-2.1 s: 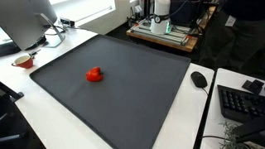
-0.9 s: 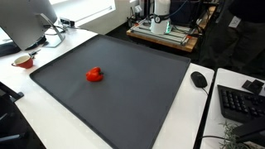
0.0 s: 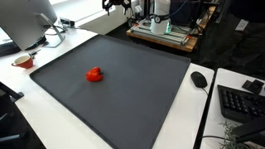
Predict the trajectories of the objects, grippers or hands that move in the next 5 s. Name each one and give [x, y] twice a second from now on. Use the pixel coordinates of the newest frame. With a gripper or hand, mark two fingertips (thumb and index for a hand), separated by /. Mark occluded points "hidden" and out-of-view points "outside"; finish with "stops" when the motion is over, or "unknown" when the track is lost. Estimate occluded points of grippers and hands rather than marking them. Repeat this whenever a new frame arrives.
gripper: [108, 14]/[123, 13] [111, 27]/[123, 24] [120, 37]/[130, 31] [119, 44]/[127, 37] [117, 57]/[121, 48] [116, 66]/[119, 56] [107, 67]/[111, 57] [103, 71]/[107, 61] [104, 74]/[106, 68] [101, 74]/[104, 69] [99, 73]/[101, 69]

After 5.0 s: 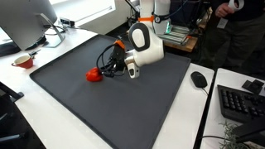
human hand: [229, 5]/[233, 12] [230, 5]/[233, 11] [229, 4]/[233, 11] [228, 3]/[233, 9] [228, 3]/[232, 10] [227, 2]/[231, 9] [227, 0]/[229, 4] [228, 0]/[231, 3] [229, 0]/[232, 2] outside outside

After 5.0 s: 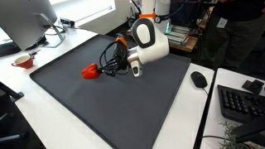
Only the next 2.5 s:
gripper: [99, 72]/[99, 70] [99, 72]/[100, 71] [101, 74]/[101, 72] [102, 76]/[103, 72] [109, 78]/[111, 69] [137, 76]/[135, 65]

